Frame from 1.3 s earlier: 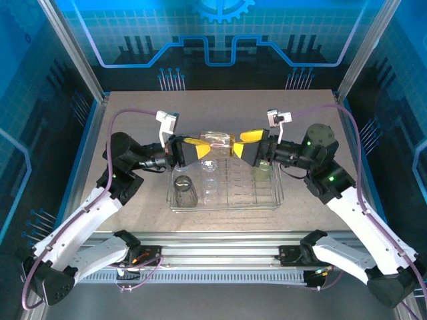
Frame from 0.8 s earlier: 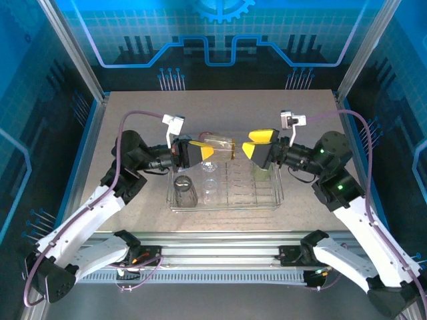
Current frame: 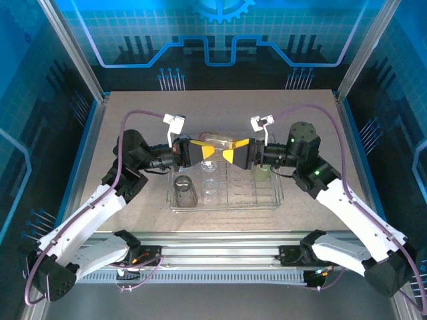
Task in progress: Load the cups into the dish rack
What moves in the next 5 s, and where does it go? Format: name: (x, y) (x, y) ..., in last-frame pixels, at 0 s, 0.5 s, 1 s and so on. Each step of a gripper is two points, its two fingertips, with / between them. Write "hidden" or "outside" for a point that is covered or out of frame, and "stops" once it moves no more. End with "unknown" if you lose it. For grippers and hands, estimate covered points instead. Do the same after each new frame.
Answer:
amber translucent cup: (218, 147) (218, 147) (218, 147) (240, 151) (266, 162) (268, 170) (266, 176) (264, 181) stops
robot's left gripper: (214, 148)/(214, 148) (214, 148)/(214, 148) (214, 146)/(214, 149) (193, 146)/(202, 157) (142, 153)/(166, 157) (136, 168)/(160, 170) (135, 170)/(160, 171) (135, 170)/(160, 172) (135, 171)/(160, 172) (135, 171)/(160, 173) (109, 156)/(137, 148)
robot's right gripper: (225, 153)/(229, 148) (223, 150)/(226, 145) (223, 149)/(226, 145) (236, 150)/(245, 145) (263, 166)/(276, 162) (265, 178)/(279, 173) (262, 183)/(275, 178) (259, 184)/(272, 179) (254, 185)/(271, 177) (257, 182)/(276, 173) (292, 159)/(316, 163)

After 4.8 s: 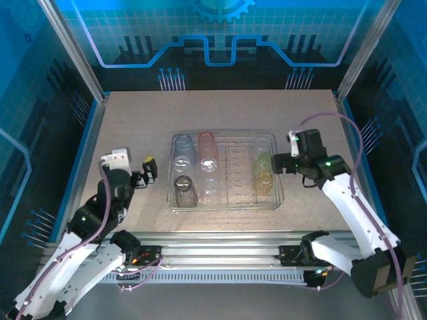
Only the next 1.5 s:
robot's left gripper: (120, 161)/(148, 158) (105, 160)/(128, 147) (120, 162)/(139, 152) (133, 151)/(154, 148)
robot's right gripper: (277, 162)/(301, 159) (297, 160)/(320, 166) (283, 146)/(306, 146) (281, 151)/(304, 150)

